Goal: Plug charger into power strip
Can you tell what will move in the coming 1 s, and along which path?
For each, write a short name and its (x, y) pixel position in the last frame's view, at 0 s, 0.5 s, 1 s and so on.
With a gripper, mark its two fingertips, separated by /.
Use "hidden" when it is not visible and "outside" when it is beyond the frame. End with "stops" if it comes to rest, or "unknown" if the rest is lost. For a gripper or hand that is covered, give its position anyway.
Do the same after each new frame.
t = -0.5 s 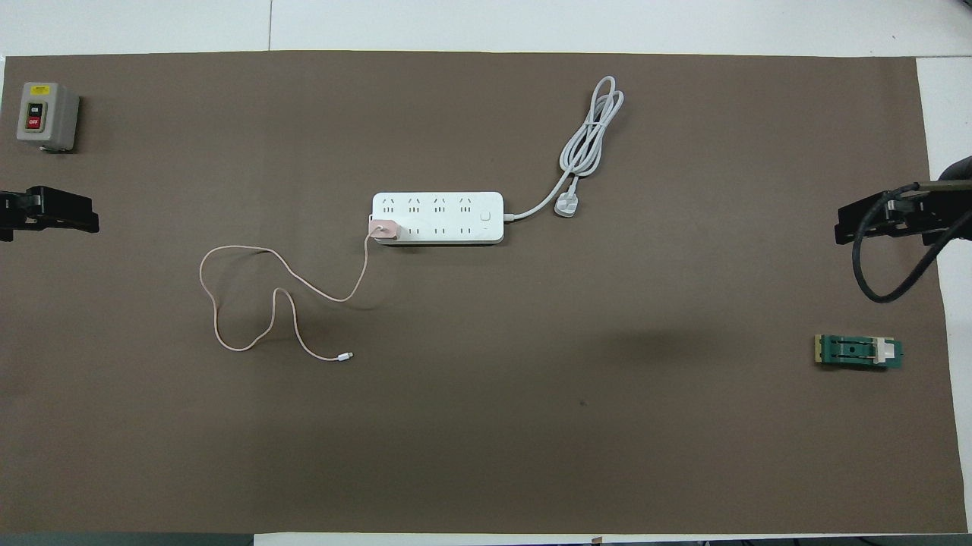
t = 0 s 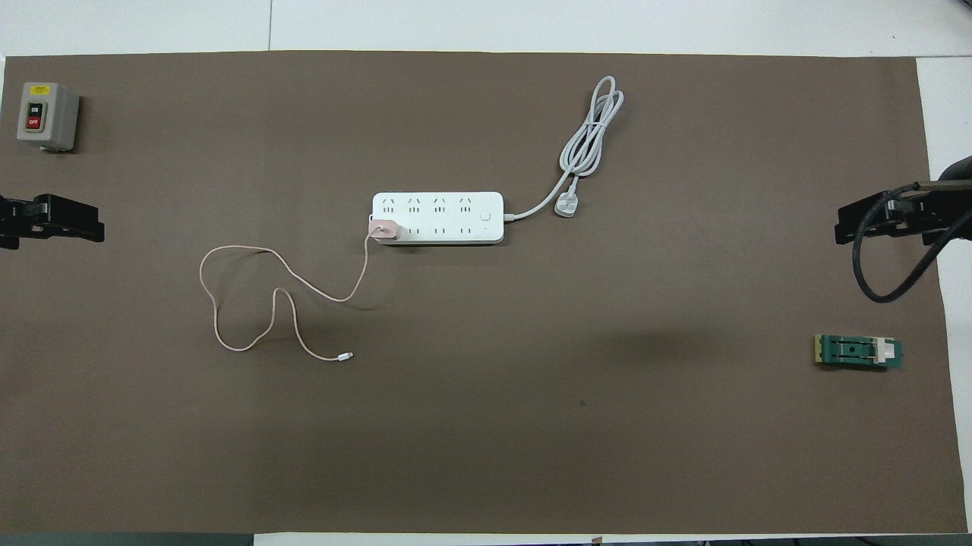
robot's left gripper: (94, 232)/(13, 239) (109, 236)/(28, 238) (126, 247)/(50, 248)

